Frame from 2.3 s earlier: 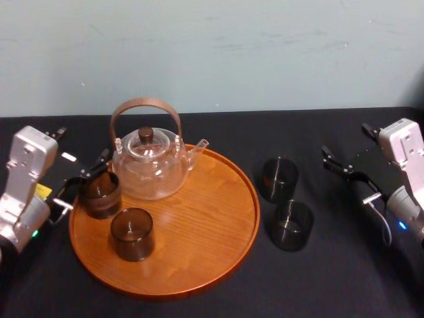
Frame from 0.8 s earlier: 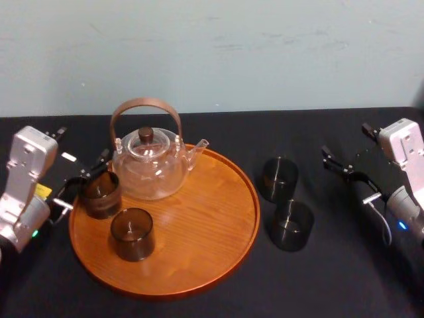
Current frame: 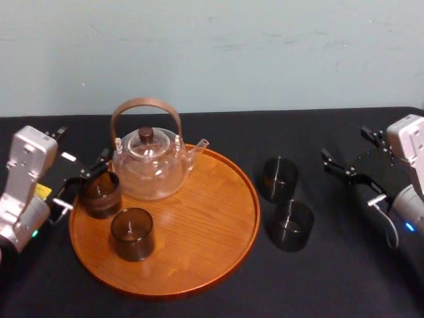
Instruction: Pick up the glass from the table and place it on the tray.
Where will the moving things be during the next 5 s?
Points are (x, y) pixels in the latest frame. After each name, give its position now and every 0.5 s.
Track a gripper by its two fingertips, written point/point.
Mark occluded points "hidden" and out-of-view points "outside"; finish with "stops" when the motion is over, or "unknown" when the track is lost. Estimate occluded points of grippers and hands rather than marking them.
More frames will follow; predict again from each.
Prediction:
robot's right gripper: (326, 150)/(363, 130) (326, 168)/(361, 147) (315, 202)/(343, 176) (304, 229)/(327, 198) (299, 234)/(322, 204) (294, 238)/(317, 210) (288, 236)/(311, 208) (282, 232)/(304, 205) (279, 231)/(301, 203) (280, 229)/(300, 204) (281, 227)/(300, 202)

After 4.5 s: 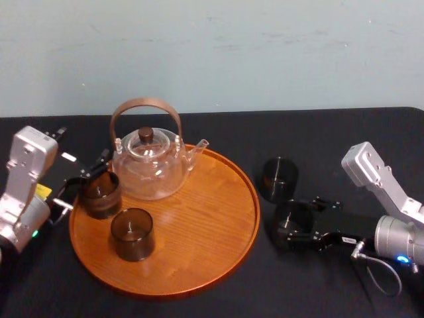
smoky brown glass: (292, 225) (294, 220) (289, 206) (262, 192) (236, 197) (218, 213) (210, 225) (209, 231) stops
robot's right gripper: (280, 229)/(300, 204) (281, 227)/(300, 202) (281, 211)/(299, 183) (251, 198)/(268, 167) (214, 199)/(230, 167) (202, 222)/(217, 190) (199, 233)/(213, 202) (198, 240)/(212, 209) stops

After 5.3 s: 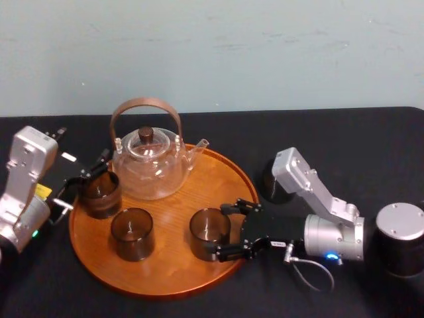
robot's right gripper: (205, 243)/(221, 209) (235, 246)/(251, 212) (264, 231)/(282, 199) (284, 201)/(309, 177) (285, 194)/(312, 174) (279, 192)/(306, 174) (278, 188)/(305, 171) (274, 186)/(301, 170) (267, 186)/(293, 169) (262, 183)/(288, 165) (264, 182)/(287, 166)

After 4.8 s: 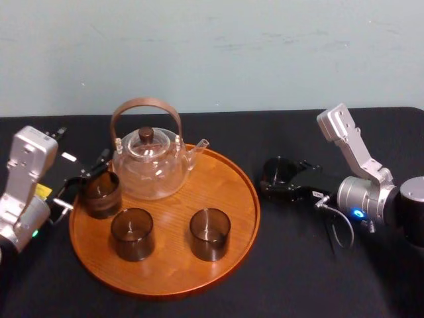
smoky brown glass: (279, 180) (278, 180) (287, 167) (285, 147) (256, 147) (238, 158) (225, 169) (223, 177) (222, 184) stops
robot's right gripper: (263, 183)/(289, 165) (264, 182)/(287, 166) (271, 173)/(295, 157) (273, 147)/(298, 127) (241, 152)/(262, 128) (217, 164)/(237, 139) (210, 175)/(229, 151) (208, 183)/(227, 160) (209, 190)/(227, 167) (209, 192)/(227, 168) (208, 193)/(228, 168)

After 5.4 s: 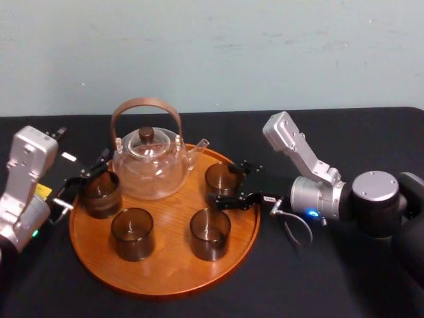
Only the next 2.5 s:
robot's right gripper: (209, 193)/(229, 167) (226, 194)/(246, 169) (251, 190)/(272, 162) (282, 153)/(311, 131) (304, 149)/(337, 131) (301, 162)/(334, 144)

